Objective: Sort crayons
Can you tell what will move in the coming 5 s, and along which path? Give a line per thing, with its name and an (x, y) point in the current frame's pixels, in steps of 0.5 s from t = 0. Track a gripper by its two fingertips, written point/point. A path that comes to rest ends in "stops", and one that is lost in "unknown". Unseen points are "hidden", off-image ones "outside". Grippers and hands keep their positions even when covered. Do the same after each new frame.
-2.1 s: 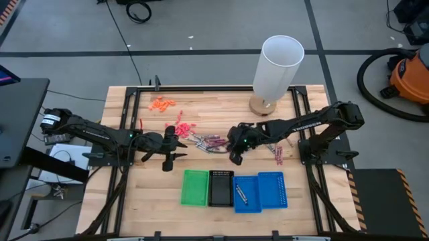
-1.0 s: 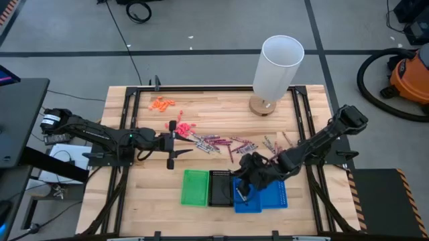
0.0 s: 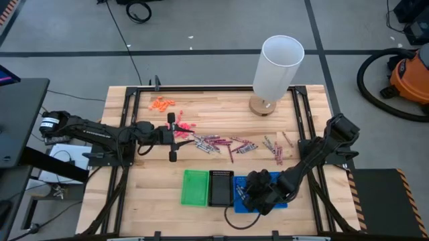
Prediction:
robot's left gripper: (194, 132)/(195, 140) (194, 132)/(195, 140) (194, 134)/(194, 142) (190, 140)/(191, 147) (187, 142)/(188, 149) (184, 144)/(185, 150) stops
robot's right gripper: (244, 190)/(245, 189) (244, 190)/(246, 187) (244, 189)/(246, 185) (238, 168)/(240, 165) (234, 155)/(235, 151) (232, 146)/(233, 142) (250, 140)/(251, 136) (266, 139)/(268, 136) stops

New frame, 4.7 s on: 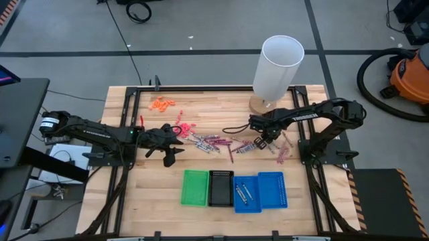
blue crayon: (273, 143) (269, 141) (262, 139) hidden hidden hidden hidden hidden (249, 191) stops
robot's left gripper: (183, 144)/(184, 150) (183, 144)/(184, 150) (183, 144)/(184, 150) (188, 142)/(188, 148) (191, 139)/(191, 146) (192, 136)/(192, 143) (192, 135)/(193, 142) (192, 136)/(193, 143) (191, 139)/(191, 146) stops
robot's right gripper: (268, 141)/(270, 139) (266, 139)/(267, 138) (255, 135)/(256, 134) (241, 144)/(242, 143) (236, 163)/(236, 162) (237, 183)/(238, 182) (241, 190)/(242, 189) (242, 189)/(244, 187) (256, 165)/(258, 162) (277, 149)/(280, 146) (281, 143)/(285, 139)

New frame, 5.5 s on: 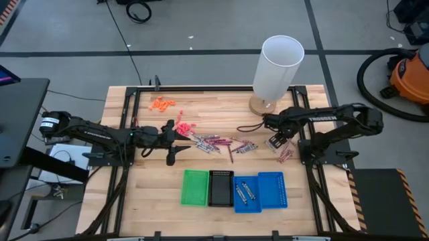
tan crayon: (289, 139) (289, 139) (288, 139) (279, 138) hidden hidden hidden hidden hidden (219, 187) (219, 187)
pink crayon: (285, 149) (285, 149) (282, 151) (277, 151) (275, 151) (275, 151) hidden (275, 151) (275, 151) hidden (275, 151)
robot's right gripper: (283, 139)/(288, 135) (284, 139)/(289, 136) (282, 140)/(284, 138) (275, 137)/(276, 136) (259, 135)/(260, 134) (236, 148)/(236, 146) (215, 174)/(216, 173) (216, 187)/(217, 185) (218, 187)/(220, 183) (219, 163)/(221, 159) (222, 156)/(224, 153)

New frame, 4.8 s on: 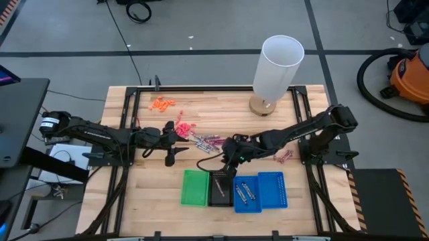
gray crayon: (192, 141) (192, 141) (192, 141) (192, 141) (192, 141) (192, 141) (192, 142) (191, 142) (194, 148) (195, 165) (196, 181)
robot's left gripper: (188, 142)/(189, 148) (188, 142)/(188, 149) (185, 141)/(185, 147) (189, 141)/(189, 147) (189, 138)/(189, 144) (192, 139)/(192, 144) (191, 141)/(191, 144) (190, 140)/(190, 141) (194, 149)/(194, 149) (193, 171)/(193, 172) (196, 188)/(195, 188)
robot's right gripper: (222, 161)/(223, 157) (226, 152)/(228, 148) (233, 142)/(235, 138) (224, 136)/(226, 132) (224, 135)/(226, 131) (224, 136)/(226, 132) (223, 136)/(225, 132) (223, 137)/(224, 133) (225, 133)/(228, 130) stops

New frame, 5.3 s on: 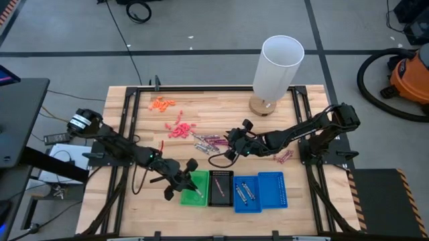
robot's left gripper: (197, 189)/(196, 189) (197, 184)/(194, 188) (197, 171)/(194, 177) (196, 155)/(194, 162) (197, 145)/(196, 152) (198, 140)/(197, 147) (203, 134)/(202, 141) (204, 132)/(203, 139) (199, 133)/(199, 139) (198, 132)/(197, 138) (196, 133)/(195, 137)

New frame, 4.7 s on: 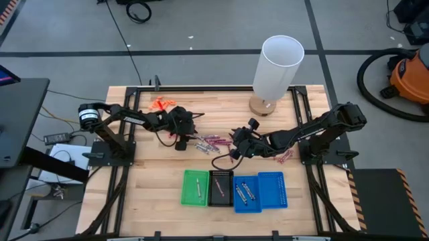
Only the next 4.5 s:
robot's left gripper: (197, 133)/(196, 138) (196, 133)/(195, 136) (197, 136)/(196, 139) (198, 138)/(197, 140) (194, 137)/(194, 138) (194, 137)/(194, 137) (195, 146)/(195, 147) (197, 162)/(197, 162) (195, 191)/(195, 191) (198, 185)/(196, 187)

